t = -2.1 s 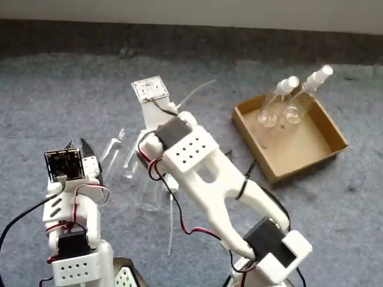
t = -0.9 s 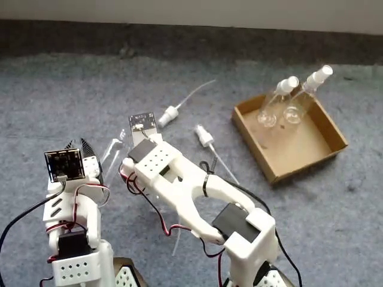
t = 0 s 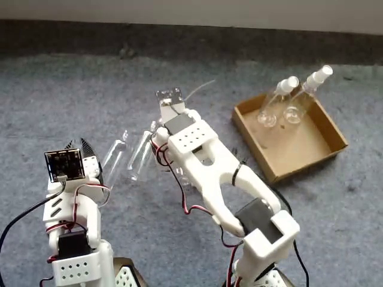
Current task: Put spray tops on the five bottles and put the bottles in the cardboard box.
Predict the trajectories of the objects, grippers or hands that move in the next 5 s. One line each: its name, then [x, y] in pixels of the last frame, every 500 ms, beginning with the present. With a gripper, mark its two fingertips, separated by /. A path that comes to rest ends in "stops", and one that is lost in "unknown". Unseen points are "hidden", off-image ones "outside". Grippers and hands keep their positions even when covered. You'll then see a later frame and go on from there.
clear plastic bottle: [182, 164] hidden hidden hidden hidden hidden hidden [246, 210] [247, 210] [247, 210] hidden
right gripper: [171, 166]/[194, 159] [194, 167]/[217, 157] [220, 187]/[242, 175] [229, 208]/[250, 194] [233, 219]/[254, 205] [232, 218]/[253, 203] [230, 213]/[251, 199] [230, 212]/[251, 198] [232, 216]/[253, 202] [231, 211]/[253, 197] [227, 194]/[248, 180]

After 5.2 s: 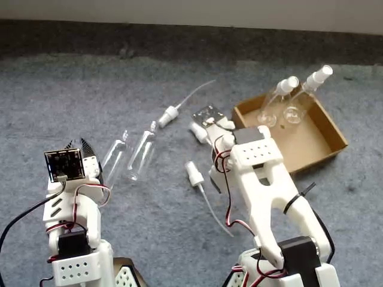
clear plastic bottle: hidden hidden hidden hidden hidden hidden hidden [229, 169] [238, 161] [241, 156] [242, 154]
left gripper: [73, 140]/[81, 138] [73, 140]/[81, 138] [73, 140]/[81, 138] [73, 140]/[81, 138] [73, 140]/[81, 138] [73, 140]/[81, 138] [82, 142]/[91, 140] [103, 151]/[111, 150] [115, 165]/[122, 167] [131, 170]/[138, 173] [149, 169]/[157, 173]
right gripper: [224, 186]/[246, 172] [223, 180]/[245, 166] [216, 199]/[238, 184] [211, 208]/[231, 193] [212, 217]/[231, 199] [211, 214]/[230, 197] [209, 184]/[233, 169] [216, 171]/[242, 160] [223, 163]/[250, 156] [225, 156]/[254, 150] [226, 153]/[254, 147]

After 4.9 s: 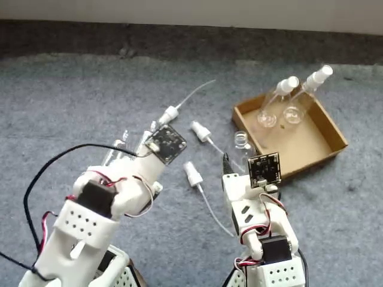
white spray top with tube: [203, 193] [203, 193] [203, 193] [203, 193] [202, 186] [200, 179] [199, 176] [199, 176] [199, 176] [199, 173] [200, 168]
left gripper: [146, 170]/[153, 173] [157, 169]/[166, 172] [157, 178]/[217, 168] [162, 179]/[218, 164] [163, 177]/[211, 166] [163, 176]/[203, 169] [161, 173]/[208, 184] [157, 176]/[200, 209] [163, 175]/[195, 202] [177, 177]/[189, 194] [181, 173]/[190, 186]

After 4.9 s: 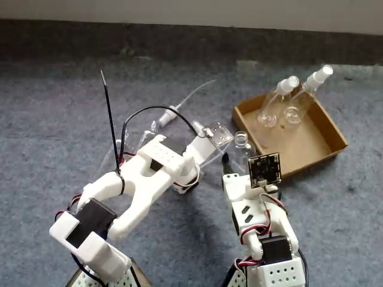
white spray top with tube: [200, 167] [201, 169] [201, 170] [195, 175] [178, 177] [154, 180] [105, 170] [98, 171] [145, 175] [180, 185] [181, 190]
left gripper: [181, 173]/[190, 186] [181, 174]/[190, 188] [181, 176]/[190, 190] [173, 181]/[180, 196] [155, 176]/[159, 192] [131, 174]/[133, 191] [83, 167]/[87, 183] [77, 168]/[81, 185] [123, 168]/[124, 184] [162, 171]/[158, 185] [166, 177]/[162, 190]

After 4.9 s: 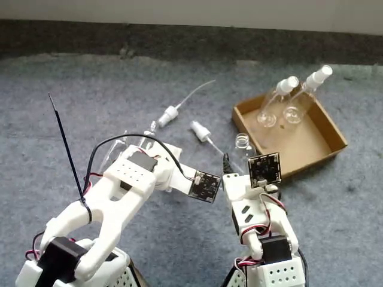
white spray top with tube: [181, 190] [181, 190] [182, 191] [183, 191] [184, 191] [184, 191] [184, 191] [184, 191] [177, 194] [173, 186] [177, 162]
left gripper: [166, 177]/[162, 190] [166, 177]/[162, 191] [167, 176]/[164, 193] [168, 158]/[167, 194] [148, 154]/[155, 192] [138, 167]/[153, 189] [145, 182]/[166, 188] [154, 186]/[180, 180] [158, 185]/[179, 179] [164, 174]/[180, 170] [172, 147]/[188, 147]

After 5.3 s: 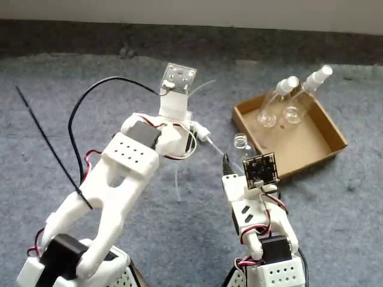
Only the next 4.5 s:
clear plastic bottle: [241, 155] [227, 157] [217, 160] stops
white spray top with tube: [180, 148] [177, 112] [172, 98] [177, 100] [191, 117] [206, 142] [208, 148] [210, 149] stops
left gripper: [177, 132]/[193, 133] [167, 97]/[188, 101] [157, 86]/[183, 90] [160, 89]/[187, 92] [177, 106]/[201, 111] [192, 133]/[213, 139] [193, 141]/[215, 150] [192, 143]/[221, 157] [191, 146]/[226, 165] [176, 139]/[215, 155]
right gripper: [226, 153]/[255, 147] [210, 156]/[238, 146] [200, 159]/[226, 147] [198, 160]/[223, 147] [198, 160]/[223, 147] [198, 160]/[222, 147] [198, 161]/[221, 147] [199, 161]/[223, 146] stops

